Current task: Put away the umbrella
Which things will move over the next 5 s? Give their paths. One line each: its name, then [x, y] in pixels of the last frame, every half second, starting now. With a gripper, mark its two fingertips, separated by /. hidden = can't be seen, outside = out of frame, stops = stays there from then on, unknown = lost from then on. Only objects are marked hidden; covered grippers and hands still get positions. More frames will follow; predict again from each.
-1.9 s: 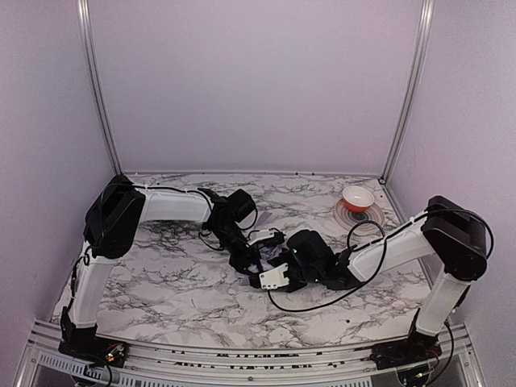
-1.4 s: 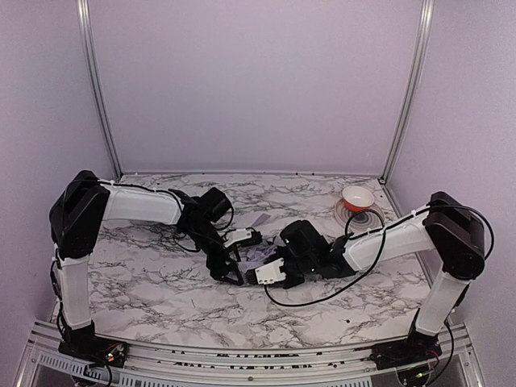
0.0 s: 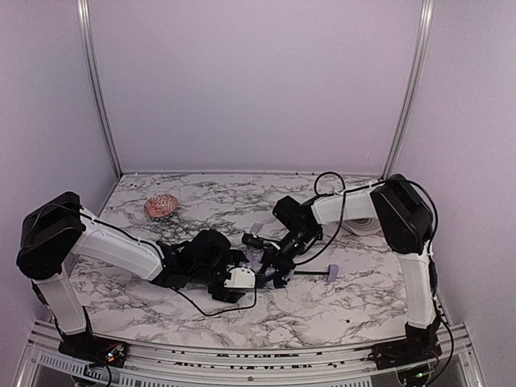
robot's left gripper: [248, 263]/[244, 293] [251, 267]/[249, 283] [249, 272]/[248, 285] [249, 275]/[249, 285] [249, 280]/[249, 289] [247, 277]/[248, 291] [217, 249]/[224, 278] [234, 262]/[233, 298] [240, 259]/[237, 291] [244, 277]/[242, 293] [243, 277]/[243, 291]
robot's right gripper: [260, 283]/[260, 280] [263, 279]/[263, 274] [291, 241]/[296, 226] [280, 294]/[280, 262] [268, 292]/[262, 263] [266, 282]/[264, 270] [264, 283]/[262, 272] [262, 281]/[260, 272] [262, 287]/[259, 279] [266, 290]/[263, 278] [283, 252]/[290, 226]

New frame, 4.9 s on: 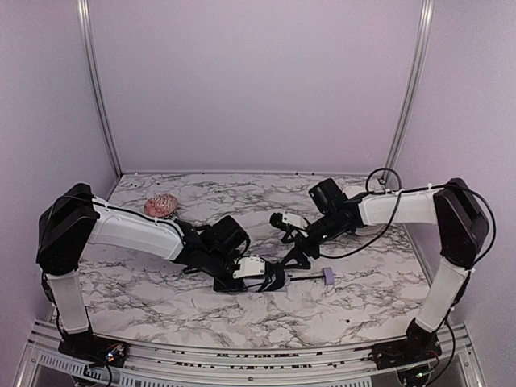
lavender folding umbrella: [274, 279] [257, 245] [250, 190] [248, 167] [253, 173] [265, 199] [284, 245] [283, 262] [277, 283] [275, 289] [275, 288]
robot's left gripper: [244, 278]/[243, 292] [228, 254]/[234, 265] [224, 197]/[232, 208] [218, 179]/[226, 190] [216, 179]/[224, 190] [228, 207]/[231, 220] [246, 244]/[241, 258] [255, 262]/[251, 274] [247, 286]/[245, 294] stops
robot's right gripper: [281, 266]/[284, 241] [310, 207]/[333, 183] [271, 249]/[278, 222] [250, 247]/[254, 227] [254, 233]/[254, 233] [267, 189]/[267, 189] [277, 192]/[277, 192] [261, 208]/[261, 208] [264, 251]/[264, 251] [264, 265]/[264, 265] [252, 276]/[252, 276]

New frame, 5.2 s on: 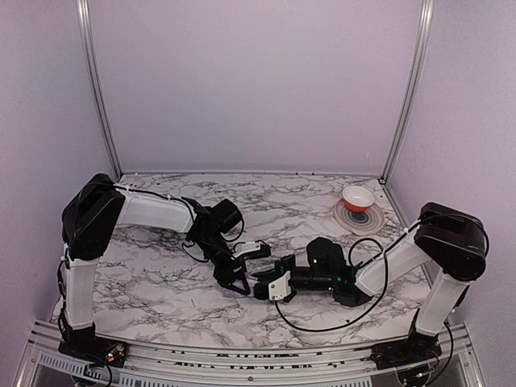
robot's left gripper: [246, 282]/[247, 293] [243, 272]/[243, 293] [252, 269]/[251, 295] [252, 276]/[252, 293] [252, 269]/[253, 294] [256, 274]/[257, 289] [256, 277]/[257, 284] stops
robot's right gripper: [253, 276]/[253, 276] [252, 276]/[252, 276] [252, 276]/[252, 276] [253, 275]/[253, 275] [253, 275]/[253, 275] [253, 275]/[253, 274] [256, 275]/[257, 264] [270, 268]/[278, 244] [273, 205]/[280, 203] [257, 260]/[262, 262] [257, 267]/[261, 269]

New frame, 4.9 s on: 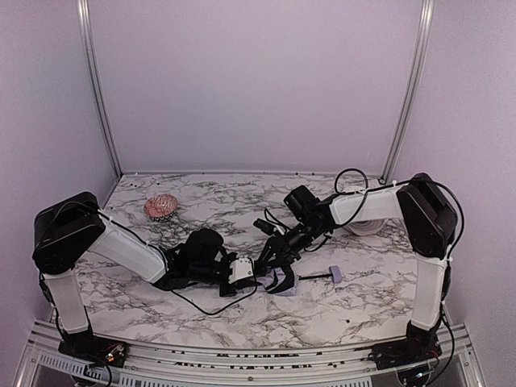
lavender folding umbrella: [278, 279] [278, 279] [278, 278] [280, 278] [282, 263] [282, 258] [283, 257] [283, 256] [284, 254] stops
robot's left gripper: [259, 276]/[259, 283] [259, 276]/[259, 283] [259, 274]/[260, 281] [262, 274]/[262, 281] [265, 265]/[266, 271] [264, 259]/[266, 264] [264, 258]/[266, 264] [257, 257]/[262, 274] [249, 265]/[253, 277] [252, 263]/[255, 269] [257, 264]/[261, 270]
robot's right gripper: [257, 267]/[261, 268] [258, 271]/[262, 272] [261, 274]/[264, 274] [272, 263]/[278, 255] [279, 276]/[283, 265] [273, 277]/[277, 273] [270, 277]/[273, 275] [274, 271]/[274, 271] [273, 273]/[274, 273] [268, 256]/[268, 256] [268, 241]/[268, 241]

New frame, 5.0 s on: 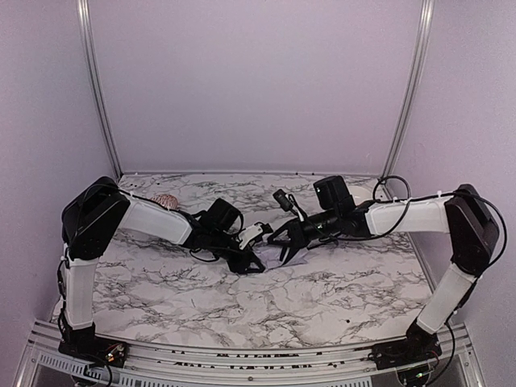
lavender folding umbrella: [285, 252] [284, 253] [279, 250] [274, 248] stops
robot's left gripper: [257, 264]/[261, 270] [258, 263]/[261, 267] [252, 261]/[256, 263] [250, 261]/[253, 262] [249, 262]/[252, 262] [246, 263]/[250, 263] [244, 256]/[252, 263] [219, 230]/[238, 249] [194, 196]/[221, 210] [191, 194]/[218, 211] [188, 190]/[214, 208]
robot's right gripper: [268, 241]/[268, 241] [275, 273]/[275, 273] [269, 270]/[269, 270] [267, 266]/[267, 266] [266, 263]/[267, 262] [280, 266]/[283, 263] [286, 237]/[292, 229] [276, 225]/[286, 192] [257, 262]/[247, 231] [262, 269]/[252, 246] [255, 261]/[251, 250]

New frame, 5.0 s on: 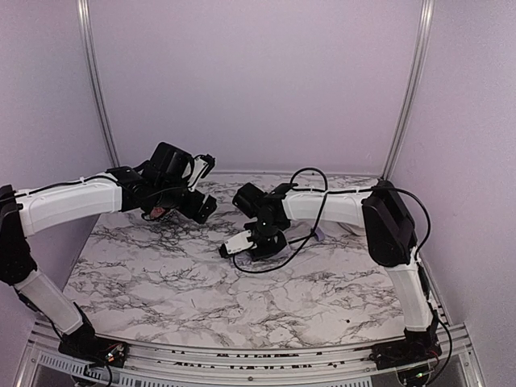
lavender folding umbrella: [272, 244] [268, 206] [275, 139] [273, 134] [262, 195] [258, 209] [256, 228] [266, 222] hidden [277, 237] [277, 237]
robot's left gripper: [188, 190]/[214, 208] [154, 171]/[185, 183] [141, 166]/[175, 172] [140, 166]/[173, 172] [141, 167]/[174, 175] [142, 167]/[176, 175] [144, 168]/[177, 177] stops
robot's right gripper: [255, 261]/[251, 250] [254, 183]/[257, 171] [264, 134]/[268, 124] [266, 130]/[273, 123] [254, 208]/[262, 202] [254, 159]/[263, 151] [253, 232]/[260, 225] [258, 226]/[266, 219] [294, 206]/[302, 198] [265, 241]/[281, 218] [271, 215]/[289, 200]

